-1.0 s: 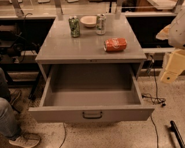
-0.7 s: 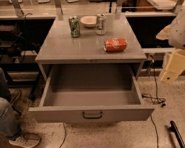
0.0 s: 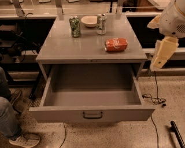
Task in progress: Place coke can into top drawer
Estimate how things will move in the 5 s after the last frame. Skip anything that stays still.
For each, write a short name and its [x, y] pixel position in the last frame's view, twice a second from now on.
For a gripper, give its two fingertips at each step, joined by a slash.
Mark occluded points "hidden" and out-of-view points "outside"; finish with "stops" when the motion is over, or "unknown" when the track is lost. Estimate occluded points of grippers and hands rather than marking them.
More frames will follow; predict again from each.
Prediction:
red coke can: [115, 45] [115, 45] [115, 45] [115, 45] [115, 45] [115, 45] [115, 46] [116, 46] [119, 46] [123, 56] [122, 64]
robot gripper: [155, 69]/[151, 68] [143, 58]/[140, 55] [134, 55]/[132, 50] [126, 54]/[125, 48] [123, 55]/[122, 47] [119, 56]/[118, 45] [116, 55]/[116, 46] [117, 53]/[117, 47] [120, 52]/[120, 47] [124, 64]/[123, 57] [122, 72]/[121, 65]

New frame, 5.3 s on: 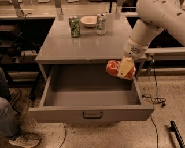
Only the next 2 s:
red coke can: [121, 70] [113, 77] [103, 80] [94, 82] [88, 86]
robot gripper: [121, 77]/[120, 70] [112, 85]/[112, 77] [102, 87]/[103, 80] [93, 89]/[94, 82] [87, 92]/[88, 86]

